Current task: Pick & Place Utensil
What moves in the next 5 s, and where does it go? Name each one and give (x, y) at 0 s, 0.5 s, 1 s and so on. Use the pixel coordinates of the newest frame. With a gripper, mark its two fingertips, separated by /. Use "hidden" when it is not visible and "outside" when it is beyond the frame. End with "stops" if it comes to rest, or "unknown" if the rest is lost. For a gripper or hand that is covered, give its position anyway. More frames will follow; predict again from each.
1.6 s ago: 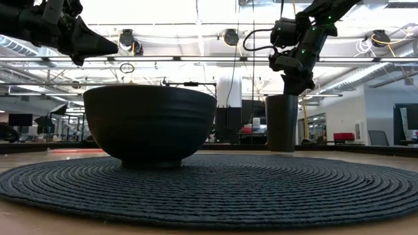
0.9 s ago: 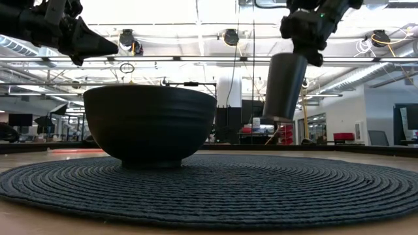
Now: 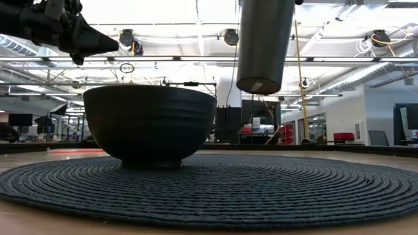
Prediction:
tall black cup: (265, 39) (264, 64) (263, 90) (263, 110) stops
robot's left gripper: (119, 47)/(119, 44) (119, 47)/(119, 44) (119, 48)/(118, 46) (119, 48)/(118, 45) (119, 48)/(118, 45) (119, 48)/(118, 45) (119, 48)/(118, 45) (118, 80)/(120, 77) (128, 107)/(131, 106) (132, 112)/(134, 112) (114, 128)/(117, 128)
robot's right gripper: (258, 34)/(258, 34) (253, 63)/(253, 63) (249, 83)/(249, 83) (252, 88)/(252, 88) (252, 88)/(252, 90) (254, 85)/(253, 88) (254, 56)/(252, 64) (249, 11)/(248, 19) (259, 7)/(256, 14) (263, 5)/(260, 12) outside/(261, 7)

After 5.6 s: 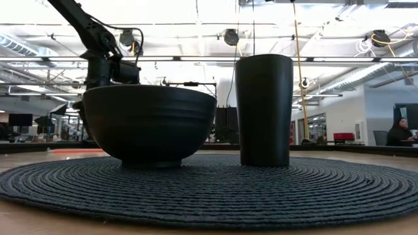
orange plastic knife: (90, 151) (90, 151) (90, 151) (90, 150) (90, 149) hidden (185, 113) (205, 131) (211, 132) (222, 150) (227, 152)
robot's left gripper: (90, 136)/(97, 136) (75, 148)/(81, 149) (77, 151)/(81, 152) (82, 154)/(82, 154) (81, 155)/(81, 155) (119, 144)/(119, 144) (156, 124)/(156, 124) (173, 131)/(173, 131) (178, 133)/(178, 133) (183, 132)/(182, 133) (178, 98)/(175, 95)
robot's right gripper: outside/(263, 4) outside outside outside outside outside (279, 36)/(279, 39) (295, 56)/(295, 56) (295, 83)/(294, 84) (292, 83)/(292, 84) (268, 102)/(267, 103)

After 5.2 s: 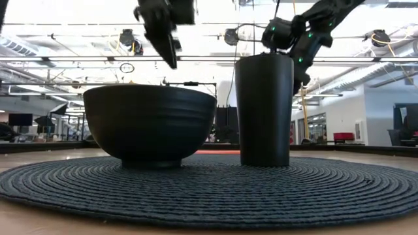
orange plastic knife: (229, 152) (229, 152) (229, 152) (233, 152) (246, 151) (305, 153) (349, 156) (354, 157) stops
robot's left gripper: (174, 71)/(171, 67) (131, 16)/(127, 9) (113, 19)/(109, 12) (117, 13)/(112, 6) (119, 11)/(115, 3) (122, 10)/(117, 2) (131, 11)/(126, 4) stops
robot's right gripper: (265, 112)/(264, 112) (255, 129)/(253, 129) (250, 146)/(250, 145) (265, 156)/(264, 155) (292, 152)/(292, 152) (349, 139)/(349, 139) (417, 159)/(417, 159) (413, 156)/(415, 158) (357, 145)/(363, 149) (306, 145)/(311, 147) (286, 153)/(291, 154)

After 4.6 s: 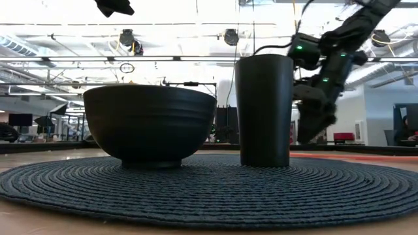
orange plastic knife: (353, 157) (353, 157) (352, 155) (351, 149) (343, 134) (308, 81) (282, 39) (273, 21) (265, 18) (261, 25) (264, 38)
robot's right gripper: (296, 143)/(301, 145) (287, 157)/(292, 157) (301, 161)/(304, 159) (316, 162)/(316, 162) (297, 133)/(297, 133) (271, 56)/(271, 56) outside outside outside outside outside

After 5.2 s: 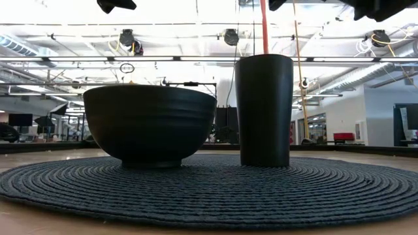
orange plastic knife: (265, 43) (272, 47) (279, 50) (274, 74) (269, 87) stops
robot's left gripper: (136, 7)/outside (136, 7)/outside (136, 7)/outside (136, 7)/outside outside (141, 3)/outside outside outside (120, 18)/(118, 11) (118, 31)/(114, 24) (118, 35)/(113, 28)
robot's right gripper: outside outside outside outside outside outside outside/(300, 2) (308, 10)/(305, 16) (308, 32)/(305, 36) (311, 51)/(307, 55) (319, 50)/(316, 54)

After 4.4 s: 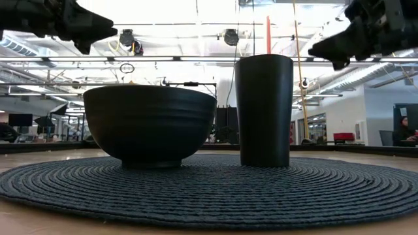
robot's left gripper: (117, 30)/(113, 23) (118, 36)/(114, 29) (117, 40)/(112, 33) (116, 56)/(111, 50) (107, 44)/(101, 39) (104, 53)/(99, 49) (96, 55)/(87, 52) (102, 61)/(94, 58) stops
robot's right gripper: (310, 47)/(307, 51) (316, 48)/(313, 52) (319, 61)/(316, 64) (319, 73)/(317, 76) (320, 76)/(317, 78) (320, 77)/(317, 79) (325, 75)/(322, 78) (329, 81)/(325, 83) (329, 83)/(325, 85) (329, 77)/(324, 79) (328, 76)/(324, 78)

